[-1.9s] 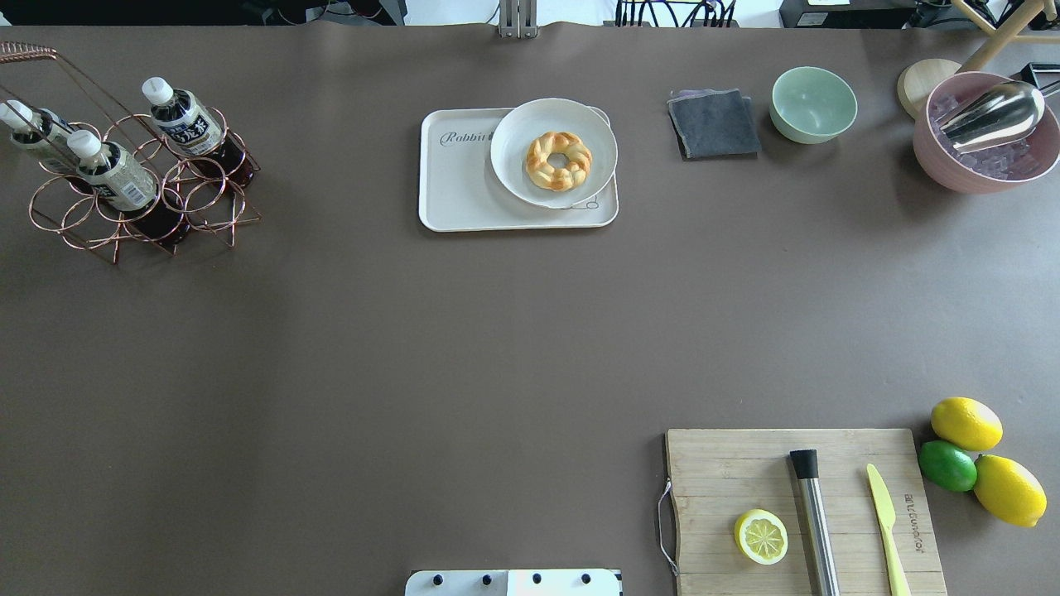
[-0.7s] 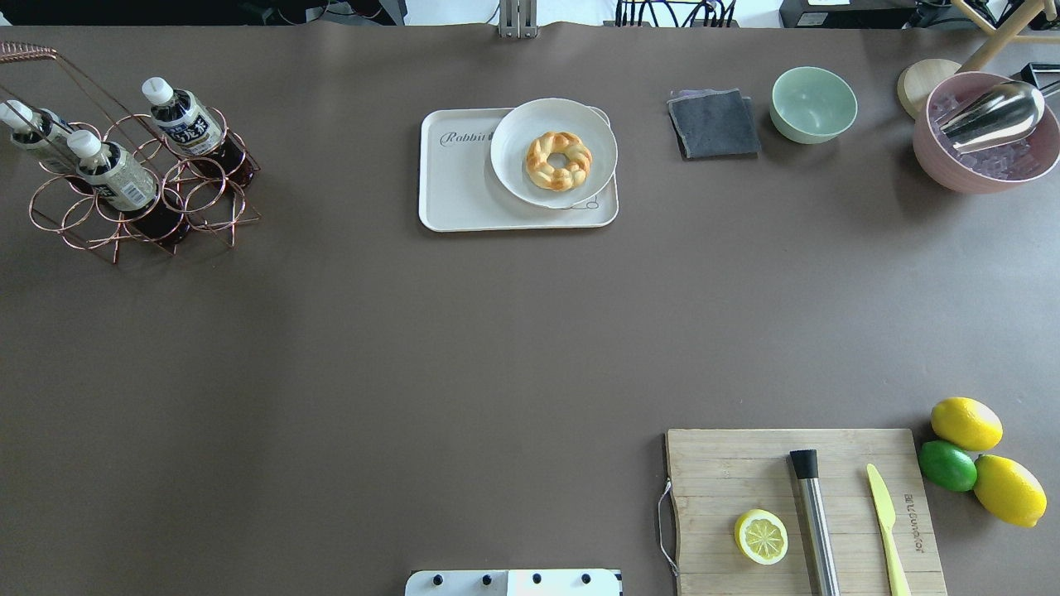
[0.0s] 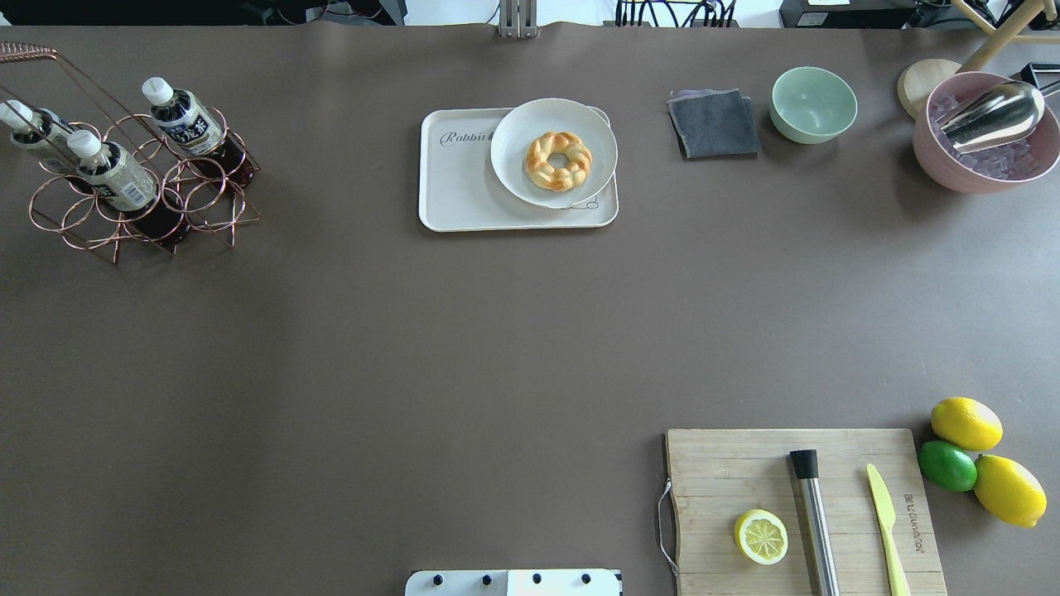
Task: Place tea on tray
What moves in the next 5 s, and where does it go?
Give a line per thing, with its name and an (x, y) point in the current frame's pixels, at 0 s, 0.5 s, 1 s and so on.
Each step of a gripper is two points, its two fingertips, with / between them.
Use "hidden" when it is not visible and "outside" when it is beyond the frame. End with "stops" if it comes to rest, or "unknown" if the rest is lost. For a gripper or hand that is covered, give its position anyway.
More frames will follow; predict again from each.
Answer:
robot's left gripper: outside outside outside outside outside outside outside (26, 162)/(94, 157) (46, 157)/(105, 160) (63, 145)/(121, 147) (75, 140)/(125, 142)

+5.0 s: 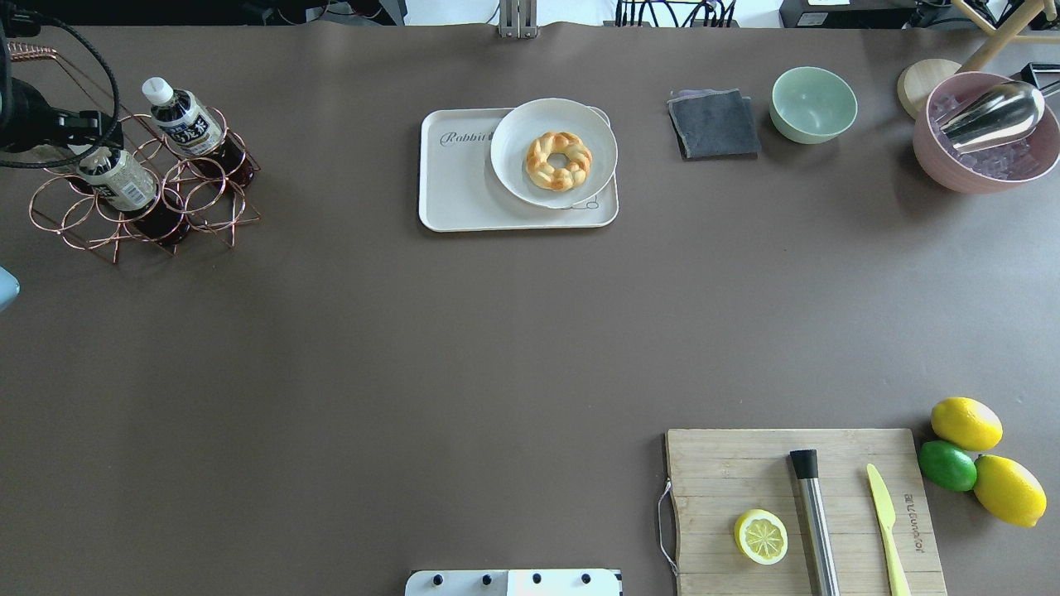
dark tea bottle with white cap: (132, 190) (129, 188) (115, 180) (93, 165) (117, 165) (289, 215) (442, 295) (507, 351) (511, 362) stops
robot's left gripper: (75, 140)/(125, 142) (87, 138)/(112, 139) (67, 126)/(93, 127) outside/(28, 93) (19, 65)/(54, 64) (222, 132)/(254, 130) (416, 239)/(445, 237) (484, 299)/(512, 298) (491, 311)/(519, 309) stops

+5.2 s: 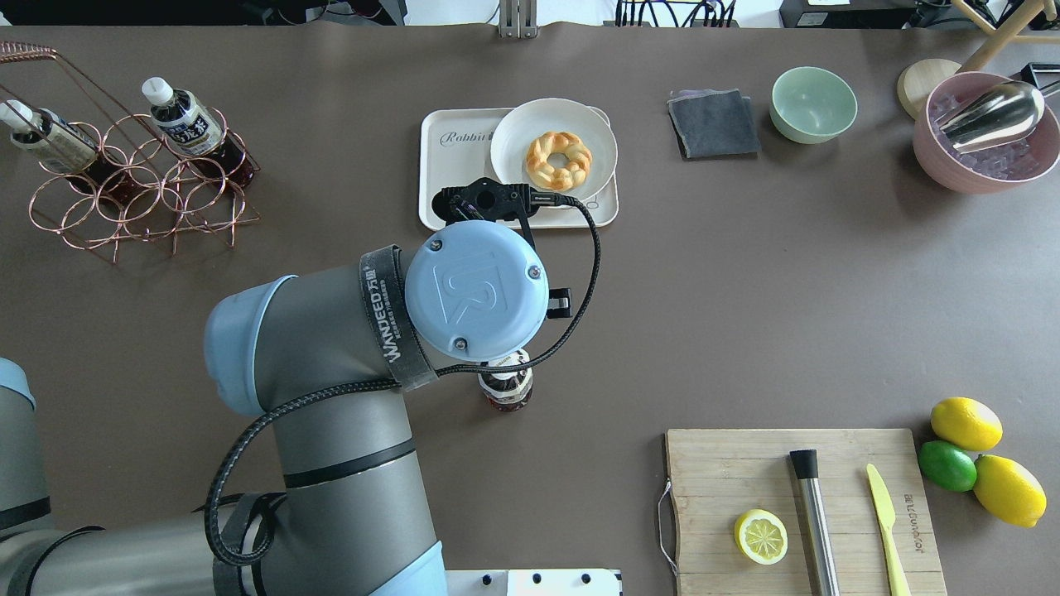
dark tea bottle with white cap: (507, 369) (507, 369) (507, 369) (507, 369) (507, 369) (507, 369) (507, 369) (501, 364) (493, 343) (481, 259) (462, 182)
robot's left gripper: (470, 315)/(532, 313) (440, 286)/(505, 282) (283, 203)/(348, 205) (125, 161)/(193, 172) (84, 144)/(150, 156) (87, 138)/(152, 150) (89, 137)/(154, 150) (89, 139)/(155, 152) (89, 143)/(153, 155) (8, 149)/(72, 160) outside
robot's right gripper: outside outside (962, 194)/(1024, 182) (679, 260)/(754, 254) (537, 335)/(617, 329) (484, 353)/(564, 348) (471, 349)/(540, 347) (488, 349)/(520, 348) (479, 330)/(508, 330) (478, 237)/(508, 238) (435, 126)/(463, 129)

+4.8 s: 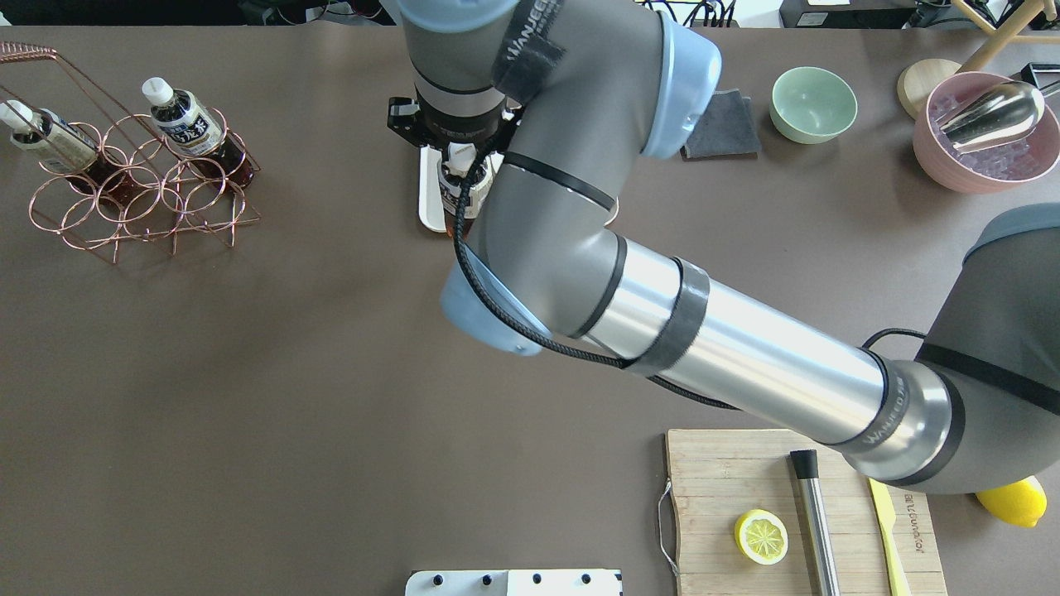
dark tea bottle with white cap: (462, 182) hidden hidden hidden hidden (459, 134) stops
robot's right gripper: (450, 159)/(479, 161) (426, 89)/(452, 92) (436, 85)/(460, 88) (437, 87)/(462, 90) (437, 88)/(463, 91) (414, 80)/(474, 86) (448, 72)/(522, 78) (651, 95)/(723, 89) (957, 151)/(1026, 126) outside outside

